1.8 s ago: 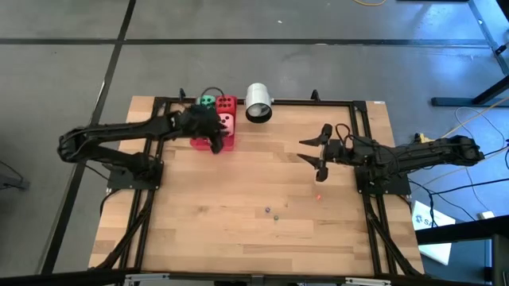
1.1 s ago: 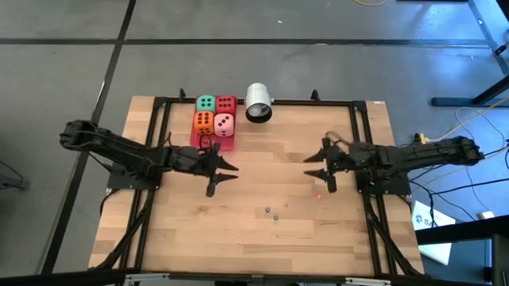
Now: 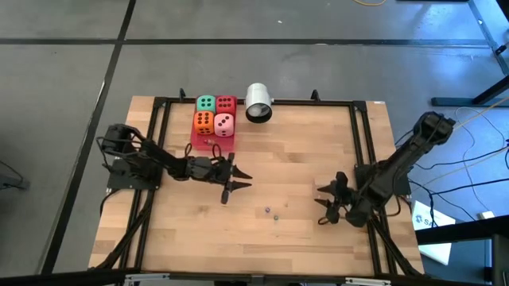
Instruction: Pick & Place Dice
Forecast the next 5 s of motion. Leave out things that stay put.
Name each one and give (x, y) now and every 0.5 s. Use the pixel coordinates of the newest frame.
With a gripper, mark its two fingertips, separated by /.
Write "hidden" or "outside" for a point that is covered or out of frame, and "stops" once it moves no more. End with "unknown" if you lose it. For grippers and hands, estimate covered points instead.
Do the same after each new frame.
small red die: (319, 197) (319, 197) (319, 197) (318, 198) (317, 198) (308, 194) (294, 186) (281, 178) (271, 170) (265, 166) (264, 163)
robot's left gripper: (252, 180)/(251, 186) (253, 188)/(252, 193) (253, 189)/(253, 195) (254, 188)/(253, 194) (254, 188)/(253, 194) (253, 186)/(252, 192) (253, 183)/(253, 188) (257, 166)/(256, 171) (263, 161)/(263, 166) stops
robot's right gripper: (315, 200)/(318, 190) (317, 202)/(321, 194) (316, 201)/(320, 193) (317, 199)/(320, 195) (317, 199)/(318, 197) (308, 202)/(309, 199) (296, 194)/(297, 191) (281, 179)/(281, 176) (272, 170)/(272, 167) (265, 167)/(265, 164) (264, 164)/(264, 161)

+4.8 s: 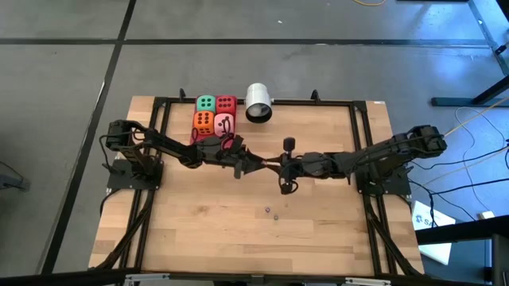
small red die: (264, 163) (265, 163) (265, 162) (266, 162) (266, 163) (267, 163) (268, 163) (268, 162) (252, 155) (227, 145) (221, 143)
robot's left gripper: (265, 161)/(265, 166) (265, 159)/(265, 164) (266, 159)/(266, 164) (268, 161)/(269, 165) (268, 162)/(268, 164) (268, 163)/(268, 165) (268, 163)/(268, 165) (269, 162)/(268, 163) (257, 153)/(257, 154) (228, 144)/(228, 145) (215, 147)/(215, 148)
robot's right gripper: (264, 164)/(264, 161) (264, 164)/(264, 161) (263, 164)/(264, 161) (264, 163)/(264, 161) (264, 163)/(264, 161) (264, 165)/(264, 161) (264, 167)/(264, 160) (264, 169)/(265, 156) (278, 161)/(281, 148) (304, 154)/(308, 140) (312, 171)/(310, 157)

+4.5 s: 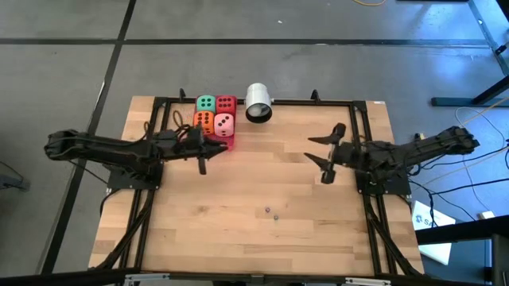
small red die: (227, 145) (221, 143) (214, 141) (211, 140) hidden hidden hidden hidden hidden hidden hidden
robot's left gripper: (228, 144)/(228, 145) (215, 147)/(215, 148) (211, 142)/(211, 142) (208, 134)/(209, 134) (213, 134)/(213, 134) (215, 135)/(215, 135) (214, 140)/(215, 141) (213, 142)/(214, 142) (213, 142)/(214, 143) (213, 141)/(216, 143) (214, 137)/(217, 140)
robot's right gripper: (304, 154)/(308, 140) (312, 171)/(310, 157) (298, 183)/(296, 170) (292, 183)/(292, 170) (291, 177)/(292, 164) (291, 172)/(292, 160) stops

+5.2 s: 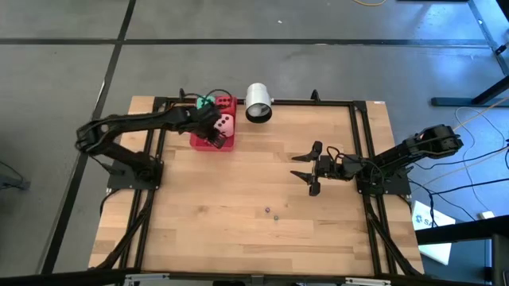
robot's left gripper: (215, 133)/(219, 136) (225, 141)/(227, 145) (233, 170)/(234, 175) (231, 183)/(231, 188) (235, 194)/(235, 201) (241, 205)/(239, 212) stops
robot's right gripper: (290, 171)/(292, 159) (289, 172)/(289, 159) (281, 179)/(280, 166) (281, 197)/(281, 185) (279, 215)/(279, 203) (275, 223)/(277, 212) (276, 227)/(277, 215) (275, 222)/(277, 212) (275, 221)/(277, 212) (275, 219)/(276, 214) (273, 218)/(274, 215)

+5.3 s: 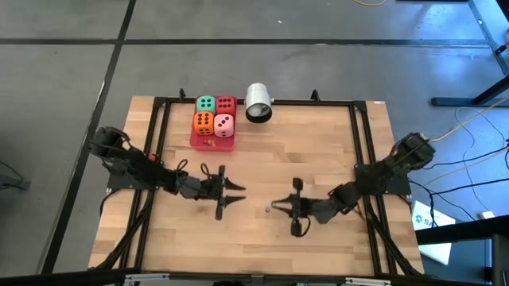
small green die: (272, 204) (269, 172) (262, 165) (256, 159) stops
robot's left gripper: (245, 193)/(245, 200) (251, 162)/(251, 165) (254, 156)/(254, 158) stops
robot's right gripper: (272, 206)/(273, 203) (269, 173)/(270, 171) (262, 163)/(262, 160) (256, 160)/(256, 157) (255, 159)/(255, 157) (255, 159)/(255, 156) (255, 159)/(255, 156) (255, 159)/(255, 156) (255, 160)/(255, 155) stops

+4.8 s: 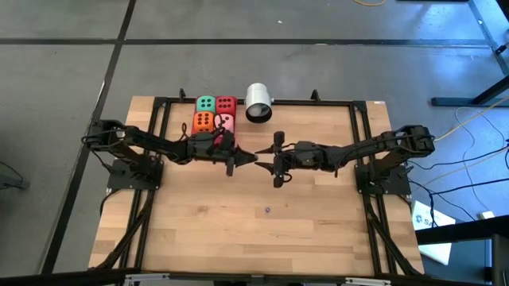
small green die: (257, 157) (256, 154) (244, 144) (221, 135) (204, 132) (197, 127) (201, 128) (206, 130) hidden hidden hidden
robot's left gripper: (256, 158)/(256, 158) (256, 157)/(256, 158) (247, 145)/(247, 145) (222, 132)/(222, 133) (203, 133)/(203, 133) (199, 128)/(199, 128) (202, 128)/(202, 129) (206, 129)/(207, 130) (212, 134)/(212, 134) (213, 139)/(213, 139) (212, 144)/(212, 144)
robot's right gripper: (255, 162)/(255, 153) (256, 165)/(256, 152) (271, 160)/(272, 147) (292, 152)/(295, 138) (309, 149)/(312, 136) (311, 153)/(313, 142) stops

